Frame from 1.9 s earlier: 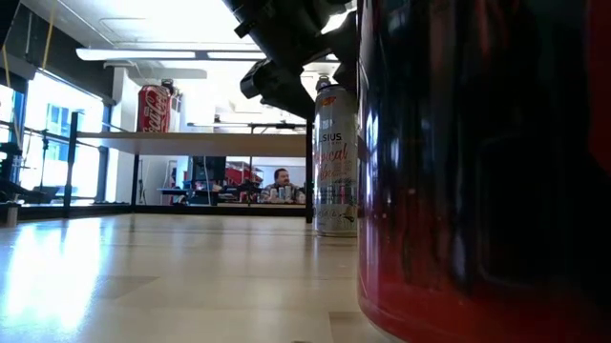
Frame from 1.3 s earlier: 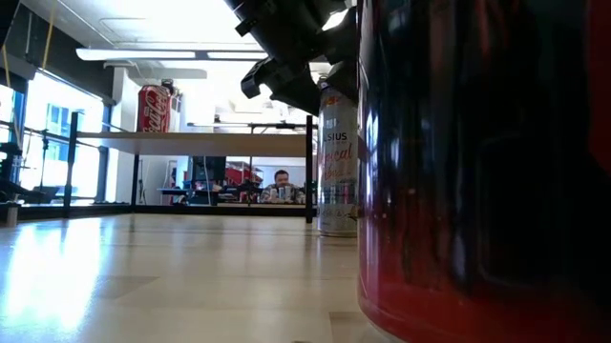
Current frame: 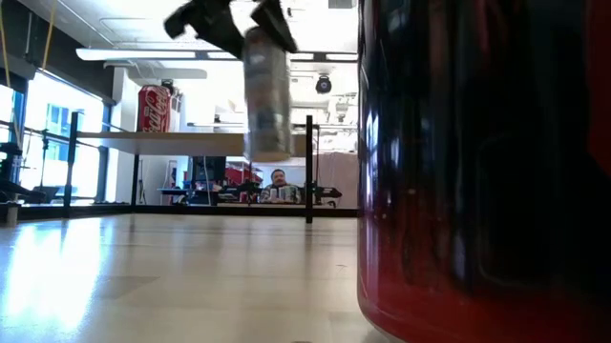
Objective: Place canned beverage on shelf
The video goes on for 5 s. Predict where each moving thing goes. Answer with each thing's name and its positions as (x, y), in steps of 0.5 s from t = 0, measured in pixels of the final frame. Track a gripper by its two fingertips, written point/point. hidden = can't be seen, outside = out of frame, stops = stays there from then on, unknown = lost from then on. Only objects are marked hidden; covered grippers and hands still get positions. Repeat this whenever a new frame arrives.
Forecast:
white Celsius can: (268, 94) (244, 91) (220, 88) (206, 90) (200, 96) (198, 104) (198, 108) stops
robot's left gripper: (258, 63)/(282, 54) (221, 38)/(244, 31) (209, 54)/(230, 53) (199, 69)/(220, 68) (193, 74)/(213, 74) (190, 83)/(210, 83) (187, 85)/(207, 85) (194, 93)/(213, 93) (192, 92)/(212, 92) (190, 89)/(210, 89) (186, 87)/(212, 88)

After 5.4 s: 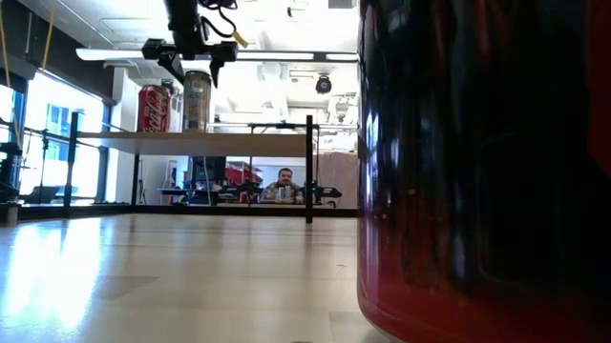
robot's left gripper: (187, 87)/(214, 87) (185, 79)/(212, 80) (177, 73)/(206, 72) (179, 59)/(209, 52) (185, 53)/(218, 37) (240, 35)/(279, 5) (274, 74)/(323, 31) (227, 13)/outside outside outside (334, 106)/(385, 60)

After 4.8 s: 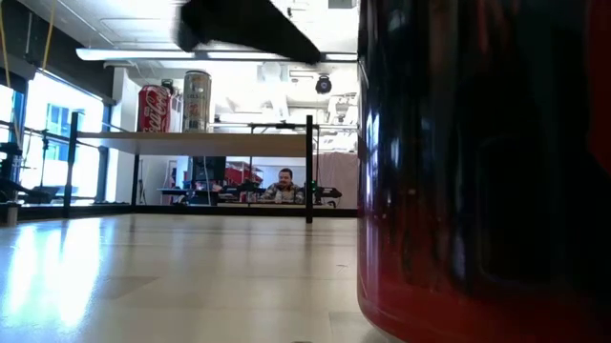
robot's left gripper: (326, 68)/(381, 3) (249, 107)/(288, 90) (93, 64)/(133, 45) outside outside outside outside stops

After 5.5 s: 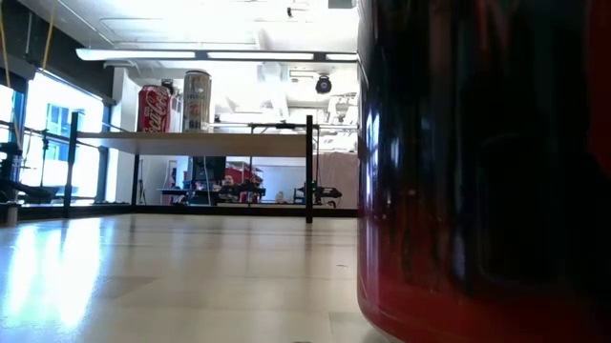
white Celsius can: hidden hidden hidden hidden (3, 69) (110, 86) (150, 121) (174, 139) (167, 162) stops
robot's left gripper: outside outside outside outside outside (100, 52)/(137, 51) (139, 88)/(170, 90) (156, 109)/(186, 110) (156, 130)/(186, 131) (153, 133)/(185, 134) (150, 133)/(187, 135)

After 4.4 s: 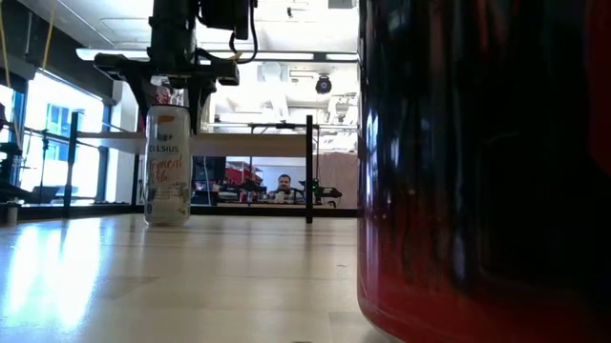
robot's left gripper: (152, 132)/(185, 134) (151, 133)/(187, 135) (145, 134)/(190, 137) (150, 120)/(207, 120) (143, 72)/(199, 65) (145, 63)/(199, 51) (139, 67)/(196, 50) (116, 76)/(176, 64) (115, 77)/(176, 64) (116, 77)/(178, 62) (120, 81)/(182, 64)

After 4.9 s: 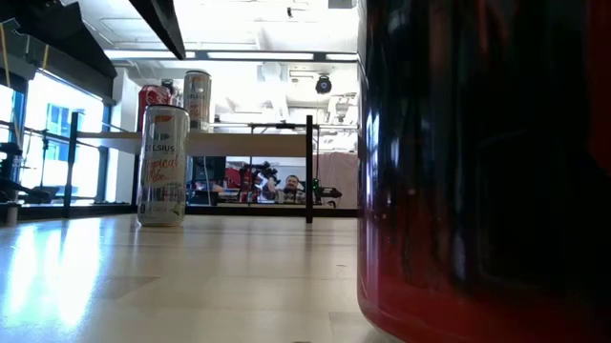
white Celsius can: (163, 166) (163, 166) (163, 166) (164, 166) (169, 166) (175, 166) (174, 166) (174, 166) (173, 159) (170, 144) (168, 128)
robot's left gripper: (120, 76)/(181, 59) (125, 124)/(182, 113) (142, 146)/(196, 142) (145, 153)/(198, 150) (150, 167)/(188, 161) (157, 171)/(178, 167) (144, 170)/(185, 165) (153, 151)/(202, 148) (171, 149)/(212, 149) (180, 148)/(204, 148) (172, 111)/(197, 110)

